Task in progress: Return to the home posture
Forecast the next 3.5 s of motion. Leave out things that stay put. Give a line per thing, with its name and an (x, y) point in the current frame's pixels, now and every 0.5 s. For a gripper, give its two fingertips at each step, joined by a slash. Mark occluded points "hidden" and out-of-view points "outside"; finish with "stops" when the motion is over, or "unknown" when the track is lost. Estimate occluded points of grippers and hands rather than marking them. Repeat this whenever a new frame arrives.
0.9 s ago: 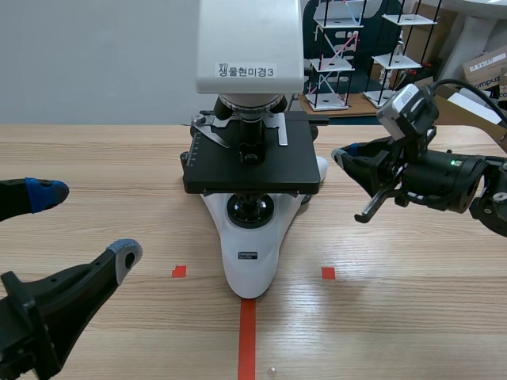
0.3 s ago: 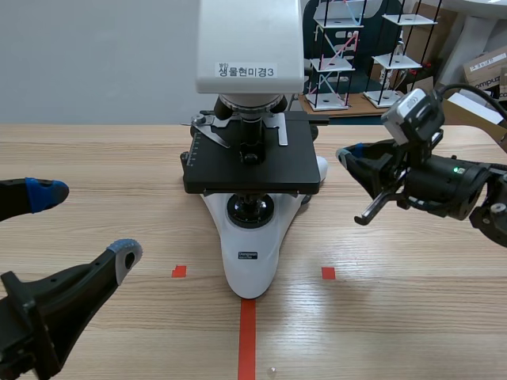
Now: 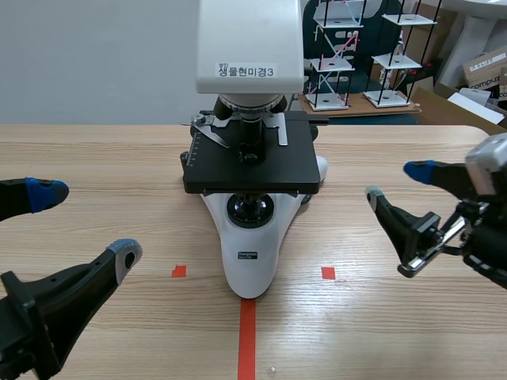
robot's right gripper: (378, 194)/(414, 169) (394, 213)/(464, 167) (389, 264)/(461, 215) stops

